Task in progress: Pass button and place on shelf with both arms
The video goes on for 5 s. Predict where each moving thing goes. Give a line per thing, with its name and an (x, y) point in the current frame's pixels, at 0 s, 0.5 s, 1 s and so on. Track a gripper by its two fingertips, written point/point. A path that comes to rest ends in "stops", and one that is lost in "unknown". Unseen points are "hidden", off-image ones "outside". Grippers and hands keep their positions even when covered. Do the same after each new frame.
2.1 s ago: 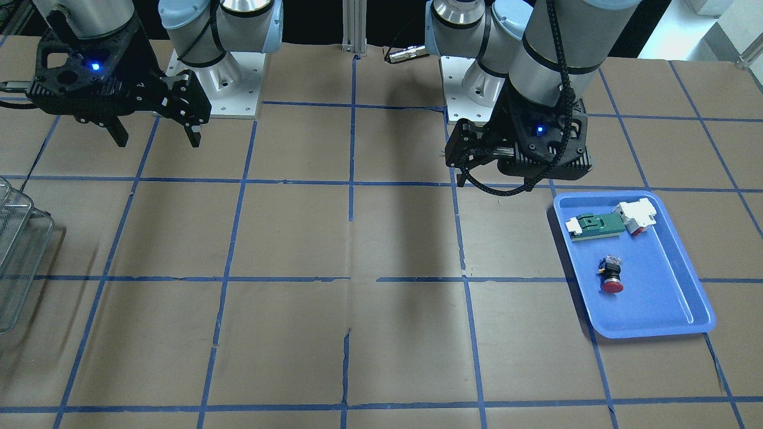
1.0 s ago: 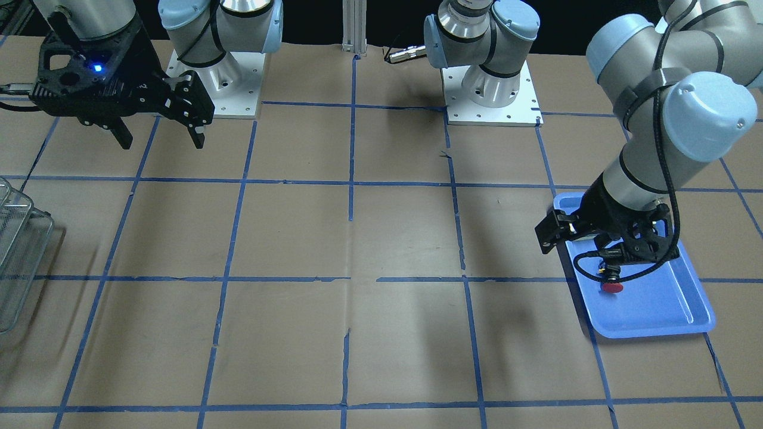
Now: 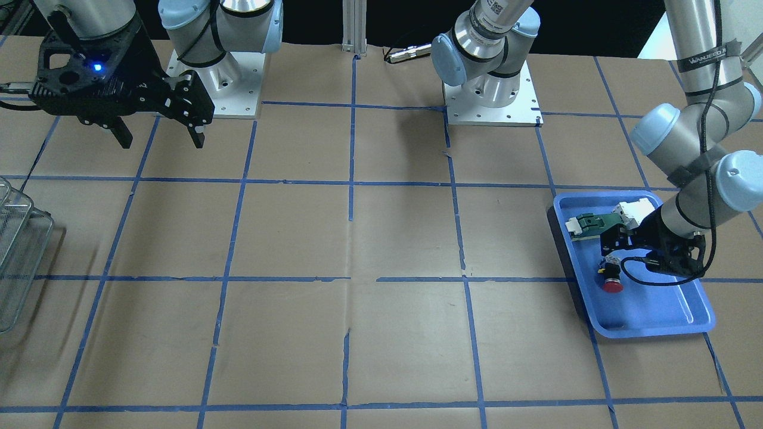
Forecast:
red push button: (610, 274) (613, 277) (616, 278) (608, 272) (542, 260) (450, 244) (378, 223) (327, 195) (275, 168) (242, 147) (231, 136)
robot's left gripper: (644, 261)/(603, 254) (636, 271)/(597, 264) (626, 273)/(607, 268) (633, 275)/(615, 266) (569, 271)/(553, 255) (462, 265)/(450, 244) (372, 239)/(365, 216) (309, 210)/(303, 187) (276, 193)/(269, 170) (252, 172)/(247, 150) (235, 161)/(233, 141)
robot's right gripper: (198, 143)/(132, 143) (198, 144)/(132, 144) (198, 144)/(133, 144) (199, 144)/(134, 144) (199, 143)/(133, 150) (176, 141)/(110, 162) (161, 138)/(104, 179) (186, 123)/(146, 175) (208, 115)/(188, 162) (200, 109)/(188, 152) (211, 100)/(203, 143)

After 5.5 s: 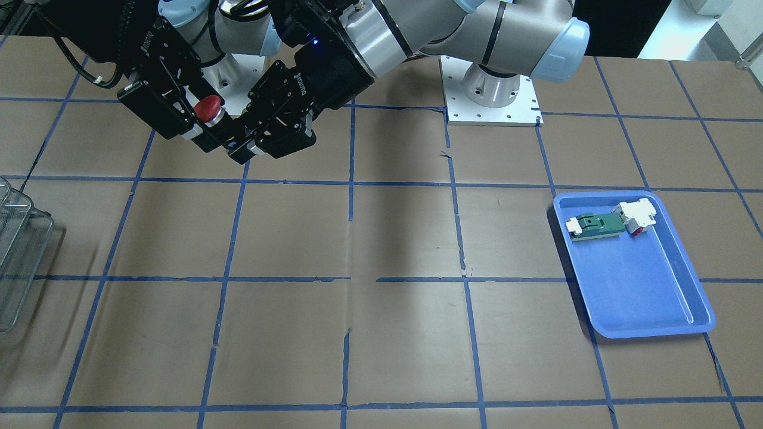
robot's left gripper: (233, 154)/(231, 134) (233, 157)/(230, 137) (240, 158)/(231, 116) (270, 172)/(250, 122) (349, 201)/(309, 156) (449, 198)/(395, 167) (518, 165)/(463, 146) (537, 144)/(482, 138) (527, 147)/(472, 143) (519, 153)/(466, 149) (524, 170)/(469, 168)
robot's right gripper: (218, 104)/(213, 144) (222, 117)/(220, 135) (216, 118)/(214, 136) (190, 132)/(186, 151) (59, 195)/(45, 217) outside outside outside outside (21, 157)/outside (149, 132)/(83, 150)

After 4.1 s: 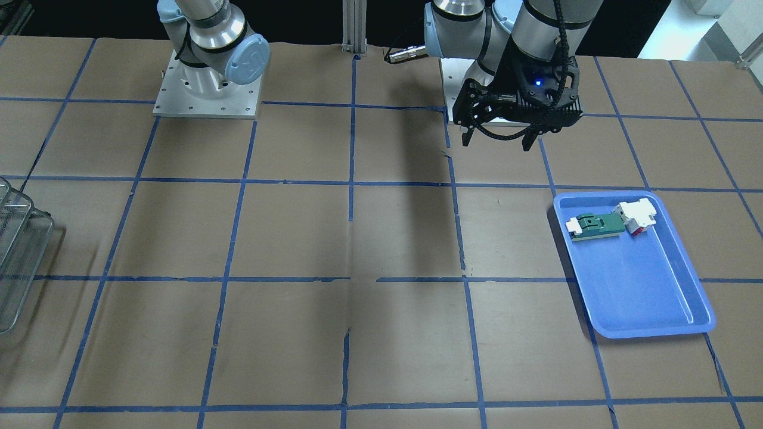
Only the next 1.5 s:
robot's left gripper: (523, 148)/(468, 143) (519, 156)/(466, 153) (527, 174)/(470, 172) (528, 178)/(471, 173)
robot's right gripper: outside (63, 145)/outside (169, 138)/(102, 150) (177, 168)/(111, 164)

